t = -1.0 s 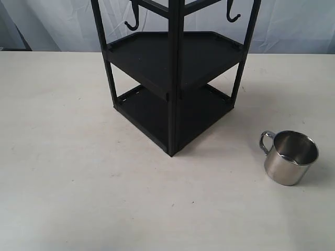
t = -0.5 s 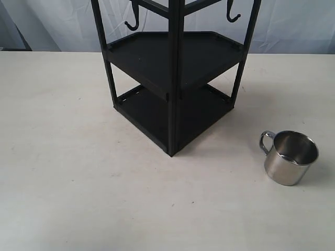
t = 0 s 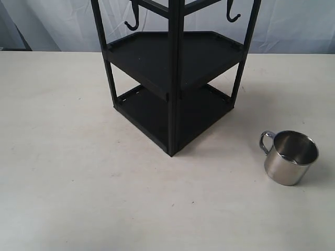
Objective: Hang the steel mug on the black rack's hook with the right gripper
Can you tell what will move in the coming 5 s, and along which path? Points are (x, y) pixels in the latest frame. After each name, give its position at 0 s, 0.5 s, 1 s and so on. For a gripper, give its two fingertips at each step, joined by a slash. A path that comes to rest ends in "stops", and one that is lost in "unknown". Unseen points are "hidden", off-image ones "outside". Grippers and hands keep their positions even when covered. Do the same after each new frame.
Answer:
steel mug: (289, 157) (289, 157) (289, 157) (286, 151) (279, 133) (194, 108) (154, 91) (143, 80) (133, 68) (129, 64) (128, 64)
robot's right gripper: outside outside (313, 137)/outside (303, 150)/(315, 150) (299, 137)/(301, 137) (208, 101)/(209, 101) (149, 79)/(151, 80) (151, 64)/(152, 65) (151, 75)/(153, 76) (155, 79)/(156, 80) (136, 85)/(161, 99)

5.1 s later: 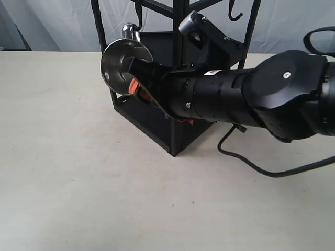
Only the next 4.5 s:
robot's right gripper: (130, 86)/(157, 100) (146, 104)/(173, 117) (182, 106)/(183, 106) (272, 81)/(272, 81) outside outside outside outside outside outside

